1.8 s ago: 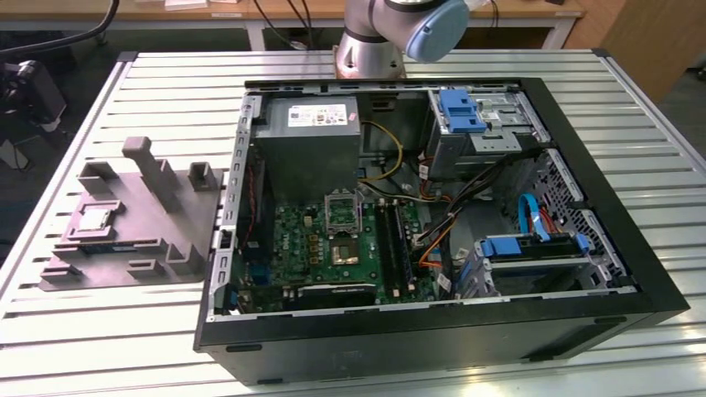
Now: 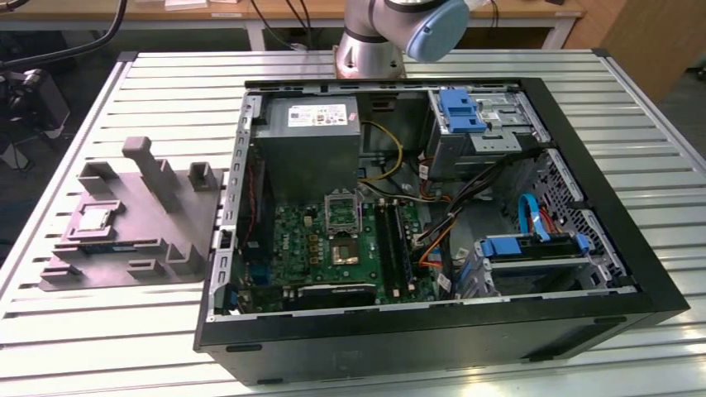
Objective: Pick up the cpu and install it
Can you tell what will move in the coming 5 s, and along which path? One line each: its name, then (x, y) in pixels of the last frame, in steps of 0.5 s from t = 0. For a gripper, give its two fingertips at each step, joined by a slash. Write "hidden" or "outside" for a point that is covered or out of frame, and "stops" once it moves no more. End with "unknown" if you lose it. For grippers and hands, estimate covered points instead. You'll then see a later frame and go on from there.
gripper: (66, 156)/(14, 157) (66, 156)/(14, 157) (67, 156)/(16, 157) (67, 156)/(16, 158) (68, 157)/(17, 158) (70, 159)/(19, 160) (71, 161)/(20, 162) (73, 163)/(22, 165) (76, 169)/(26, 170) (82, 173)/(33, 175) (87, 177)/(38, 180)

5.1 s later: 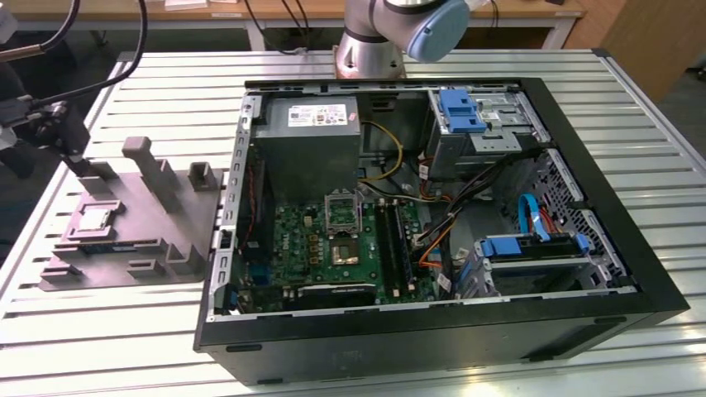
gripper: (88, 178)/(38, 181) (91, 183)/(43, 186) (95, 188)/(47, 190) (98, 192)/(52, 194) (100, 196)/(53, 199) (103, 199)/(57, 203) (106, 203)/(61, 207) (106, 204)/(61, 208) stops

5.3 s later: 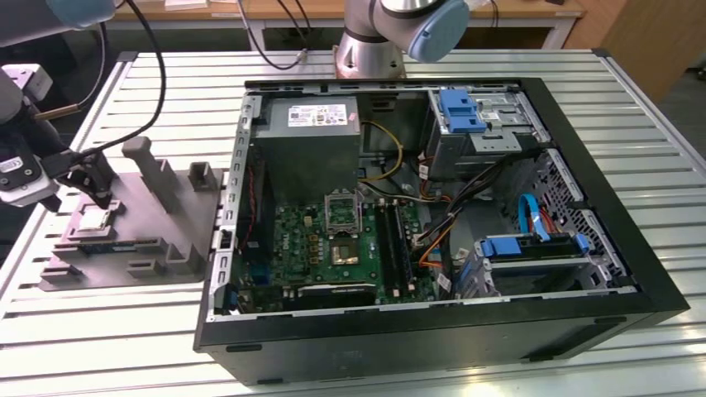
gripper: (111, 210)/(67, 214) (114, 214)/(71, 217) (117, 218)/(75, 220) (120, 221)/(78, 223) (121, 222)/(79, 224) stops

